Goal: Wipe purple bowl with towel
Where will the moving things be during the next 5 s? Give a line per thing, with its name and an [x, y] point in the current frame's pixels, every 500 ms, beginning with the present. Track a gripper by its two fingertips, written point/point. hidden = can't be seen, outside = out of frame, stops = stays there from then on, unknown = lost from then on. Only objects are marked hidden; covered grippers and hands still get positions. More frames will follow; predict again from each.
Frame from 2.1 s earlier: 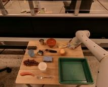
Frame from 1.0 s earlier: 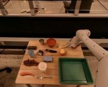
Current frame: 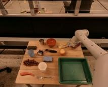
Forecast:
light blue towel: [70, 45] [71, 45] [72, 45] [74, 44] [75, 44] [75, 44] [75, 43] [75, 42] [75, 42] [73, 42] [72, 42]
robot's right gripper: [71, 44]/[71, 43] [72, 44]/[72, 43] [73, 44]/[73, 43] [75, 44]/[75, 43] [76, 44]/[76, 44] [76, 44]/[76, 43] [76, 43]/[76, 42] [76, 43]/[76, 42] [75, 42]/[75, 42] [73, 42]/[73, 42] [72, 43]/[72, 42]

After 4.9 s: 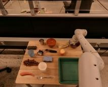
light blue towel: [72, 42] [73, 43] [74, 44] [75, 44] [75, 43] [74, 42] [73, 42] [74, 44] [75, 44] [75, 43] [74, 42]
robot's right gripper: [72, 43]/[72, 42] [73, 43]/[73, 42] [74, 44]/[74, 43] [75, 44]/[75, 43] [75, 43]/[75, 42] [74, 43]/[73, 42] [72, 43]/[72, 42] [74, 44]/[74, 43] [75, 44]/[75, 43] [75, 43]/[75, 42] [74, 42]/[74, 42]

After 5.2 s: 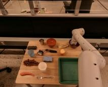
light blue towel: [73, 42] [73, 43] [75, 44] [75, 44] [75, 43] [74, 43] [75, 43] [75, 42] [74, 41] [74, 41] [74, 43]
robot's right gripper: [73, 42]/[73, 42] [73, 43]/[73, 42] [75, 44]/[74, 43] [76, 44]/[76, 43] [74, 43]/[74, 42] [74, 43]/[74, 43] [76, 43]/[76, 43] [75, 42]/[75, 42] [74, 41]/[74, 40] [75, 43]/[74, 39] [76, 46]/[74, 36]

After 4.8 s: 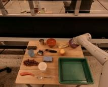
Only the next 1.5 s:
light blue towel: [74, 41] [74, 44] stops
robot's right gripper: [75, 45]/[74, 37] [75, 46]/[74, 36] [75, 45]/[74, 36] [76, 45]/[75, 35]

